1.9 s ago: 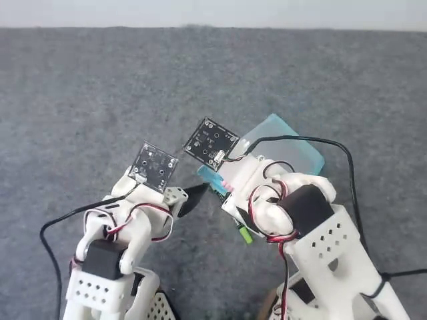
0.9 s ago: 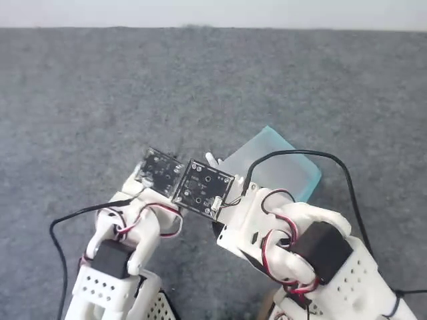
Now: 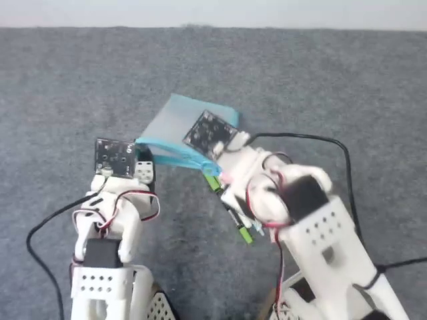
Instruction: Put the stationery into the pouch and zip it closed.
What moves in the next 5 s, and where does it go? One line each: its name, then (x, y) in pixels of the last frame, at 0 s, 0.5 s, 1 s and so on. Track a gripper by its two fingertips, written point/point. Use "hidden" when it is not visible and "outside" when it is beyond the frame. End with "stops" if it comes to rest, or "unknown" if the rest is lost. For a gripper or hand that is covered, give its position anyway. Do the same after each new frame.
mesh pouch with blue trim: (190, 133) (177, 129) (170, 129) (162, 128) (151, 126) (152, 126) (152, 126) (153, 126) (170, 123) (193, 125) (193, 124)
green and white glue stick: hidden hidden hidden hidden (262, 183) (264, 182) (271, 180) (277, 178) (239, 189) (210, 182) (194, 159)
left gripper: (135, 142)/(143, 144) (127, 141)/(134, 143) (119, 141)/(127, 143) (112, 142)/(119, 143) (103, 143)/(110, 144) (104, 143)/(110, 144) (105, 144)/(112, 145) (106, 144)/(113, 145) (131, 148)/(139, 149) (154, 151)/(161, 153) (159, 152)/(166, 154)
right gripper: (228, 181)/(232, 175) (241, 170)/(246, 164) (243, 175)/(249, 168) (246, 193)/(262, 178) (258, 187)/(274, 176) (262, 190)/(272, 182) (269, 188)/(279, 181) (275, 187)/(286, 180) (244, 201)/(252, 192) (216, 196)/(225, 187) (203, 177)/(213, 168)

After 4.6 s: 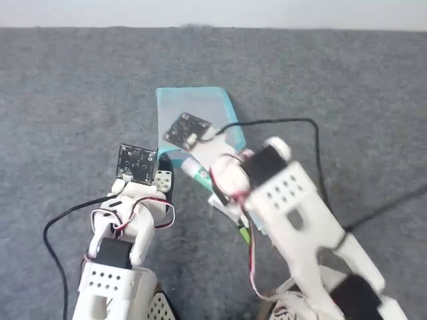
mesh pouch with blue trim: (197, 125) (192, 124) (187, 123) (182, 122) (179, 123) stops
green and white glue stick: (206, 180) (192, 154) (178, 127) (166, 106) (160, 105) (154, 104) stops
small pink case: hidden hidden hidden (274, 225) (274, 225) (274, 225) (274, 225) (276, 225) hidden (279, 179) (279, 178)
left gripper: (158, 152)/(165, 154) (159, 152)/(166, 154) (160, 152)/(167, 154) (158, 152)/(165, 154) (148, 151)/(155, 153) (139, 150)/(145, 151) stops
right gripper: (211, 193)/(220, 185) (201, 173)/(211, 164) (191, 152)/(203, 144) (190, 143)/(202, 134) (223, 179)/(237, 169) (256, 215)/(272, 203) (260, 222)/(276, 211) (270, 213)/(280, 207) (274, 184)/(283, 179) (271, 179)/(283, 173) (269, 183)/(285, 175)

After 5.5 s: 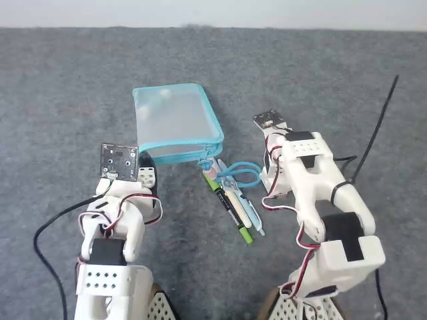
mesh pouch with blue trim: (176, 123) (176, 123) (176, 123) (176, 123) (182, 123) (186, 123) (186, 123) (180, 125) (174, 127) (160, 127) (154, 126)
green and white glue stick: (154, 104) (154, 104) (154, 104) (154, 104) (158, 104) (162, 106) (162, 105) (160, 105) (158, 104) (146, 104) (139, 104)
small pink case: (279, 178) hidden (280, 167) (220, 195) (198, 170) hidden hidden hidden (185, 103) (173, 102) (166, 101)
left gripper: (139, 150)/(145, 151) (139, 150)/(145, 151) (139, 150)/(145, 151) (139, 150)/(145, 151) (149, 150)/(155, 151) (159, 152)/(165, 154) (161, 152)/(168, 154) (146, 152)/(153, 154) (130, 152)/(138, 153) (114, 152)/(121, 153) (109, 151)/(116, 152)
right gripper: (272, 185)/(286, 179) (276, 183)/(285, 178) (280, 178)/(288, 173) (223, 203)/(229, 197) (200, 177)/(207, 171) (187, 153)/(194, 147) (191, 149)/(204, 140) (203, 159)/(215, 150) (215, 169)/(227, 161) (232, 198)/(244, 189) (242, 202)/(251, 196)

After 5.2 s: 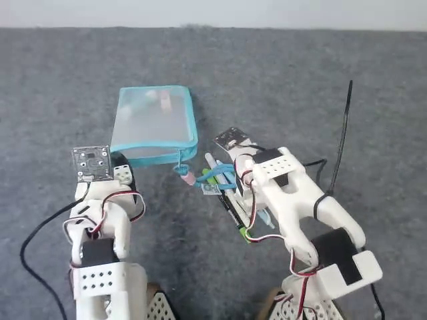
mesh pouch with blue trim: (155, 125) (155, 125) (157, 125) (157, 125) (163, 123) (169, 121) (176, 120) stops
green and white glue stick: (139, 104) (139, 104) (140, 103) (140, 103) (143, 103) (146, 103) (149, 103) stops
small pink case: (166, 101) (166, 101) (166, 100) (166, 99) (168, 98) (171, 97) (174, 96) stops
light blue pen: (246, 195) (263, 184) (281, 173) (278, 177) (276, 173) (274, 167) (273, 160) (236, 179) (231, 182) (236, 180) (230, 167)
left gripper: (109, 151)/(117, 152) (110, 150)/(117, 151) (113, 149)/(120, 151) (113, 149)/(121, 151) (122, 149)/(130, 150) (134, 148)/(141, 150) (145, 147)/(153, 150) stops
right gripper: (246, 199)/(252, 195) (263, 190)/(270, 186) (281, 182)/(288, 178) (278, 187)/(289, 181) (279, 188)/(289, 183) (282, 188)/(291, 183) (285, 187)/(292, 183) (253, 196)/(258, 191) (250, 198)/(255, 192) (257, 197)/(262, 191) (242, 179)/(247, 173)

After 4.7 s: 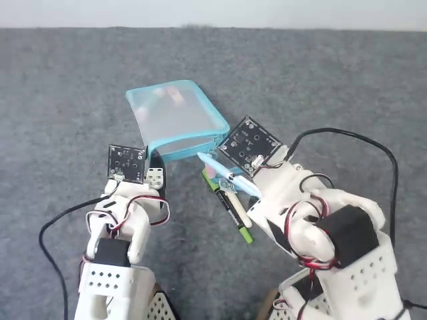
mesh pouch with blue trim: (177, 119) (177, 119) (177, 119) (177, 120) (180, 122) (168, 124) (159, 125) stops
light blue pen: (237, 179) (225, 159) (189, 133) (190, 133) (194, 124) (183, 123) (173, 124) stops
cream white pen: (228, 190) (228, 190) (228, 190) (228, 190) (228, 190) hidden hidden hidden (263, 179) (281, 175) (281, 175)
left gripper: (147, 147)/(155, 150) (147, 147)/(155, 150) (147, 147)/(155, 150) (147, 147)/(154, 150) (151, 149)/(158, 152) (129, 150)/(137, 153) (113, 150)/(121, 153) stops
right gripper: (257, 197)/(262, 190) (232, 168)/(237, 161) (189, 139)/(195, 131) (205, 132)/(218, 121) (229, 173)/(241, 163) (233, 201)/(245, 191) (233, 215)/(244, 207) (246, 209)/(253, 204) (269, 200)/(276, 196) (283, 196)/(292, 193) (284, 196)/(293, 192)

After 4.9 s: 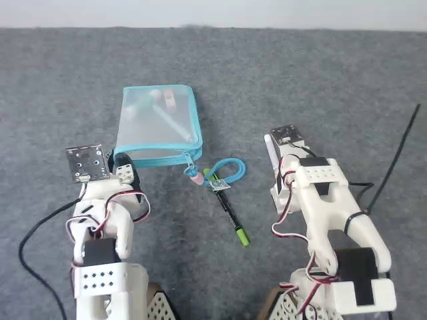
mesh pouch with blue trim: (159, 125) (159, 125) (162, 124) (163, 123) (164, 122) (166, 122) (170, 121) stops
light blue pen: (173, 124) (173, 124) (175, 121) (176, 120) (177, 120) (178, 119) (179, 118) stops
cream white pen: (281, 175) (281, 175) (280, 158) (257, 156) (229, 158) (203, 156) (189, 138) (178, 125) (172, 121) stops
left gripper: (113, 150)/(121, 153) (113, 150)/(121, 153) (118, 147)/(126, 149) (121, 146)/(129, 148) (123, 146)/(131, 148) (127, 145)/(135, 148) (138, 146)/(146, 149) (144, 147)/(152, 149) (139, 147)/(147, 149) (136, 147)/(144, 149) (135, 147)/(143, 149)
right gripper: (283, 197)/(292, 193) (286, 194)/(294, 190) (293, 190)/(300, 186) (274, 186)/(280, 181) (249, 182)/(254, 176) (223, 175)/(228, 168) (198, 155)/(205, 147) (197, 146)/(207, 137) (227, 180)/(240, 169) (231, 218)/(245, 207) (230, 227)/(242, 218)

